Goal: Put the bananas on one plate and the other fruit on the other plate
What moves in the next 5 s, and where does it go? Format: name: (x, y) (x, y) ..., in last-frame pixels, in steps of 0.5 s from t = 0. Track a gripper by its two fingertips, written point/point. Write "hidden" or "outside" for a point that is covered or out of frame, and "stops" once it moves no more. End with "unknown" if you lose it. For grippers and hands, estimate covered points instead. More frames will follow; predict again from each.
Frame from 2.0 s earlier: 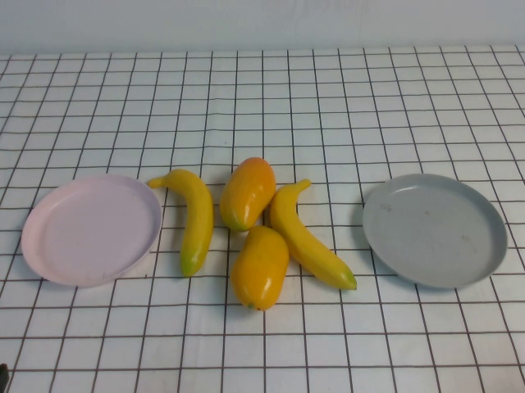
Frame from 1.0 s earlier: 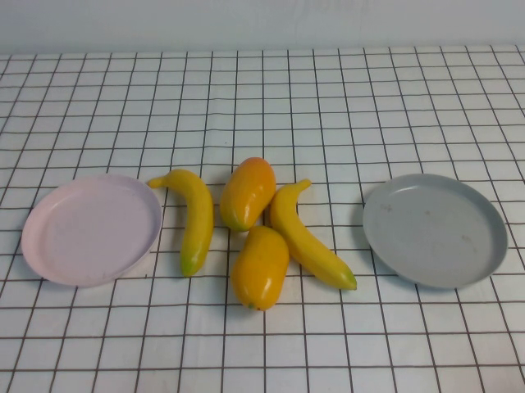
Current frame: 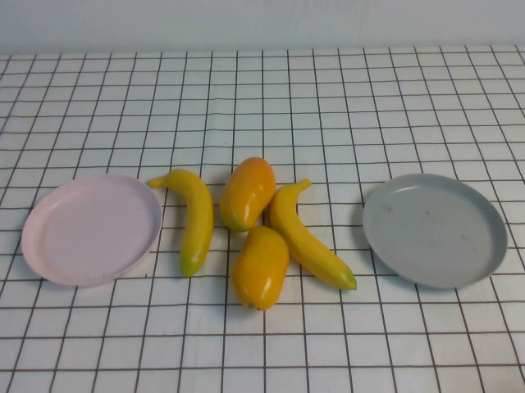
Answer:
yellow-orange papaya: (260, 268) (260, 268) (260, 268) (260, 268) (260, 268) (230, 246) (181, 209) (76, 215) (52, 222) stops
robot's left gripper: outside outside (121, 229)/(121, 229) (216, 240)/(262, 267) (237, 255)/(279, 285) (240, 264)/(278, 288) (192, 199)/(234, 224) (35, 221)/(84, 227) (39, 225)/(86, 231) (30, 196)/(86, 205) (208, 157)/(252, 183)

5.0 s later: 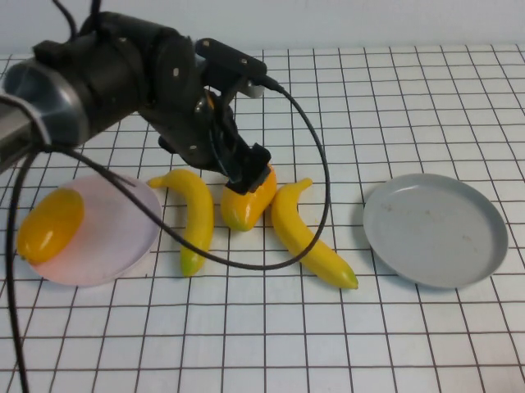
orange mango: (247, 194) (245, 186) (243, 178) (175, 174) (109, 200) (112, 217) (120, 224) stops
robot's left gripper: (208, 157)/(252, 183) (227, 178)/(264, 204) (232, 190)/(264, 211) (170, 143)/(211, 162) (79, 217)/(122, 227) (88, 209)/(131, 218) (85, 200)/(137, 210) (24, 136)/(32, 138) outside outside outside

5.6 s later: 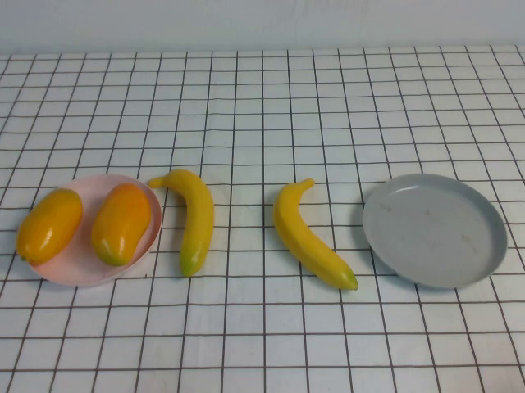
yellow banana: (308, 238) (308, 238) (308, 238) (308, 238) (308, 238) (308, 238) (308, 238) (308, 238) (309, 236) (416, 204) (454, 200)
robot's right gripper: outside outside outside outside outside outside (401, 191)/(402, 190) (304, 229)/(339, 202) (297, 257)/(315, 240) (345, 183)/(365, 169) (449, 205)/(472, 196)

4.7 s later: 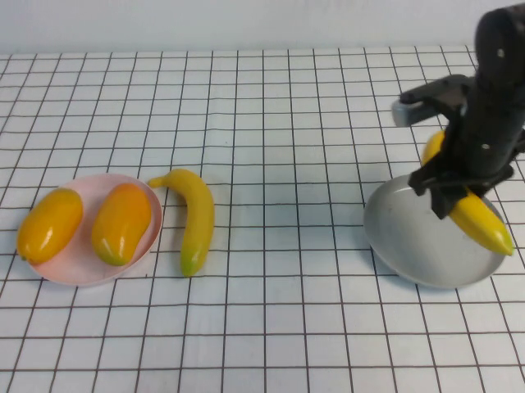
yellow-orange papaya: (50, 225) (50, 225) (50, 225) (50, 225) (50, 225) (50, 226) (21, 265) (1, 297) (0, 301) stops
orange mango: (121, 224) (121, 224) (121, 224) (121, 224) (121, 224) (121, 225) (86, 262) (51, 290) (49, 290) (58, 287) (60, 285)
yellow banana: (459, 192) (451, 205) (447, 213) stops
yellow banana: (193, 216) (193, 216) (193, 216) (193, 216) (192, 216) (188, 216) (168, 212) (165, 202) (158, 206) (136, 222) (130, 224)
pink plate: (92, 230) (92, 230) (92, 230) (92, 230) (92, 230) (91, 230) (58, 269) (35, 295) stops
robot's right gripper: (439, 210)/(462, 201) (440, 215)/(463, 206) (406, 180)/(436, 171) (226, 210)/(253, 194) (191, 214)/(220, 201) (188, 229)/(218, 218) (181, 232)/(204, 225) (213, 182)/(213, 182) (172, 203)/(199, 188) (157, 227)/(182, 212) (134, 230)/(158, 212)

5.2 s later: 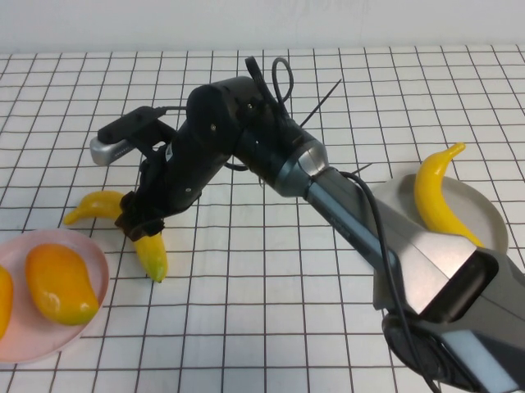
yellow-orange papaya: (0, 301) (0, 301) (0, 306) (0, 311) (0, 311) (4, 308) (20, 299) (19, 306) stops
orange mango: (61, 284) (61, 284) (59, 287) (57, 291) (58, 290) (62, 288) (79, 279) (86, 275) (82, 275) (84, 276) (86, 277)
yellow banana: (128, 225) (127, 225) (157, 184) (187, 142) (199, 92) (327, 106) (422, 203) (417, 223) stops
pink plate: (34, 296) (34, 296) (33, 299) (32, 302) (32, 302) (37, 300) (59, 289) stops
robot's right gripper: (132, 230)/(156, 212) (138, 248)/(161, 230) (135, 249)/(154, 235) (197, 161)/(218, 150) (214, 108)/(237, 96) (353, 125)/(377, 107) (439, 226)/(465, 214) (430, 252)/(455, 244) (437, 236)/(454, 231) (487, 148)/(487, 148) outside

